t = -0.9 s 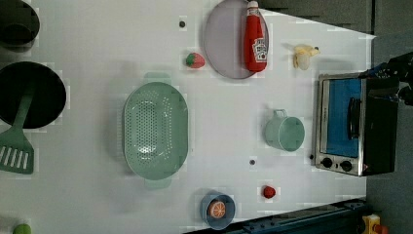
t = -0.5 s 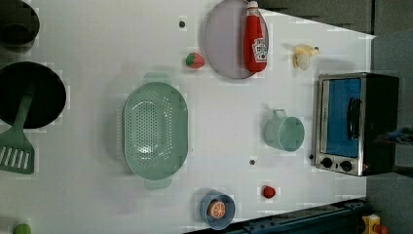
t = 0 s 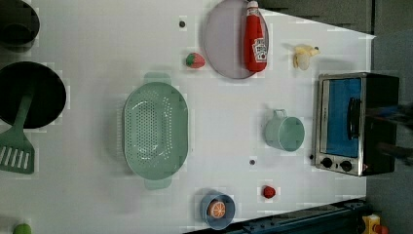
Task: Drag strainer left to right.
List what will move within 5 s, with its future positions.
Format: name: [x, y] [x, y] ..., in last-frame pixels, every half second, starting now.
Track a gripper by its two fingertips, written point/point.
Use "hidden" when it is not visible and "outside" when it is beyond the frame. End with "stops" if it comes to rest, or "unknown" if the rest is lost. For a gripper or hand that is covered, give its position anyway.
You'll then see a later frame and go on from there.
green oval strainer: [156, 131] [156, 131] [156, 131] [156, 131] [161, 128] [163, 127] [175, 128] [191, 127] [218, 124] [238, 122] [257, 120]
black robot gripper: [365, 113]/[374, 147] [245, 125]/[265, 156] [194, 129]/[208, 164] [164, 121]/[173, 156] [171, 112]/[176, 145] [167, 112]/[171, 145] [179, 114]/[182, 145] [197, 114]/[199, 143] [221, 111]/[223, 138] [240, 108]/[242, 135] [259, 106]/[261, 133]

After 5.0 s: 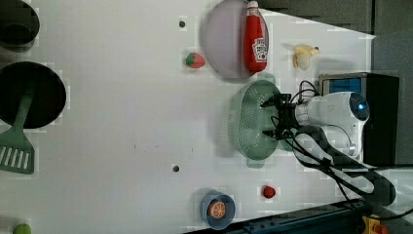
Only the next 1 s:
black robot gripper: [260, 105]/[262, 133] [271, 100]/[281, 125] [283, 94]/[299, 118]

